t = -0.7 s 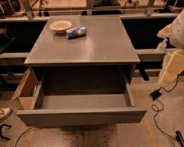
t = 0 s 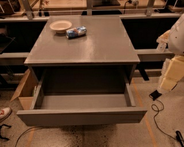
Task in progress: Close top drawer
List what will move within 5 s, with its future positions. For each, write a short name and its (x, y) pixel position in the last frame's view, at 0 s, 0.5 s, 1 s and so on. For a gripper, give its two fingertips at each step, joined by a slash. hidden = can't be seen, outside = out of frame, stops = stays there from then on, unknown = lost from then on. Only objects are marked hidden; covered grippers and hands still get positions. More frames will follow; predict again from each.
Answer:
grey top drawer: (82, 96) (82, 96) (82, 96) (82, 96) (82, 96) (82, 96) (82, 96) (82, 96) (82, 96) (82, 95) (82, 90)
robot gripper with yellow fingers: (163, 92)/(159, 88) (157, 106)/(153, 102) (151, 119)/(147, 115) (144, 132)/(140, 128) (135, 143)/(132, 139) (127, 146)/(124, 142) (123, 143)/(120, 140) (123, 136)/(119, 133) (122, 129)/(117, 126) (118, 124)/(114, 120) (116, 118)/(112, 114)

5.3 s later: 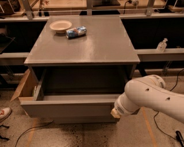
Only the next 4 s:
grey top drawer: (82, 90) (82, 88) (82, 83) (82, 79) (82, 77) (82, 75) stops
robot gripper with yellow fingers: (116, 118)/(112, 113) (115, 114)/(111, 109) (113, 107)/(109, 103) (112, 104)/(108, 100) (110, 99)/(106, 95) (107, 94)/(103, 90) (106, 91)/(102, 88) (108, 94)/(104, 91) (115, 100)/(111, 96)

